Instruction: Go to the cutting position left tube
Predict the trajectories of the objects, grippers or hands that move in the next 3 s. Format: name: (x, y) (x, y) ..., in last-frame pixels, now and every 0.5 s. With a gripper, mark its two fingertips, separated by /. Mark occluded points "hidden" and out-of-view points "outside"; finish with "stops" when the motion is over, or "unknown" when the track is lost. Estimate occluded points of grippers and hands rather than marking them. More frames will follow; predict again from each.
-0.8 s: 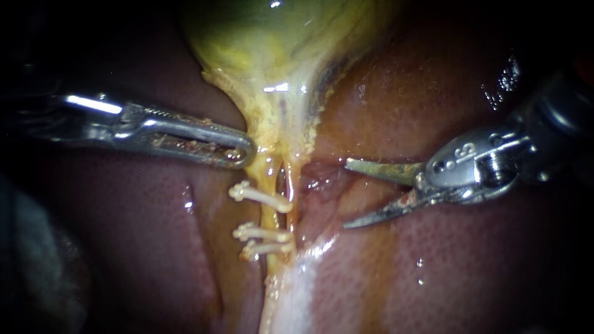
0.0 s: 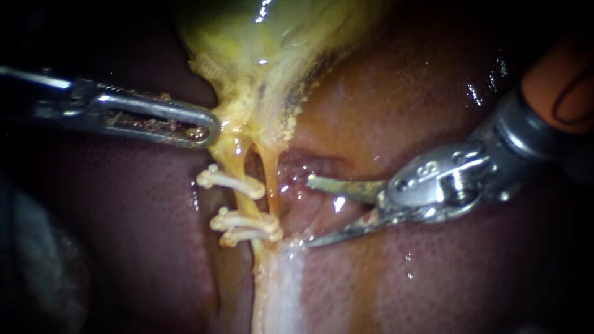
yellow tube with white clips: (248, 206) (248, 206) (248, 206) (246, 207) (240, 209) (233, 209) (228, 208)
right gripper: (308, 180)/(304, 245) (269, 199)/(265, 261) (260, 194)/(254, 249) (235, 192)/(229, 244) (195, 196)/(191, 246) (176, 194)/(170, 242) (165, 188)/(158, 238)

